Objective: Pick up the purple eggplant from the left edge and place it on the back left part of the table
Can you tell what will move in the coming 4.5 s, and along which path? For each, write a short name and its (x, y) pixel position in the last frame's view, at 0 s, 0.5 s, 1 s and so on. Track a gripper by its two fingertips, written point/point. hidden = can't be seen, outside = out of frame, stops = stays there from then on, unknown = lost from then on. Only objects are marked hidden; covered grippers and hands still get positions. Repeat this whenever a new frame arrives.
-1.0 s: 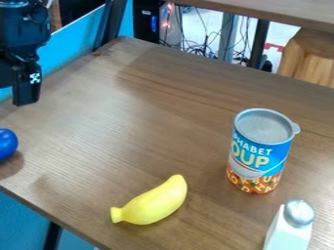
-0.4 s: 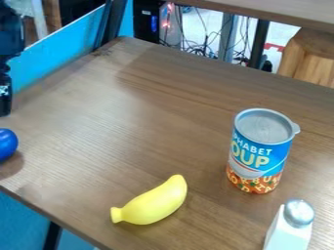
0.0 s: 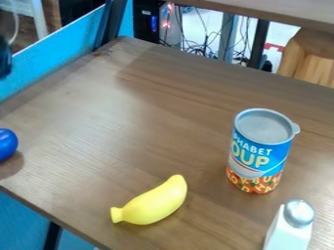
purple toy eggplant: (2, 146) (2, 146) (3, 147) (12, 133) (25, 98) (42, 81) (65, 87) (83, 94) (86, 95) (79, 94)
black robot gripper: outside outside (2, 171)/(0, 152) (11, 153)/(1, 134) (28, 117)/(9, 101) (51, 95)/(28, 84) (77, 99)/(55, 91) (94, 106)/(71, 98) (94, 106)/(68, 97) (86, 81)/(59, 73)

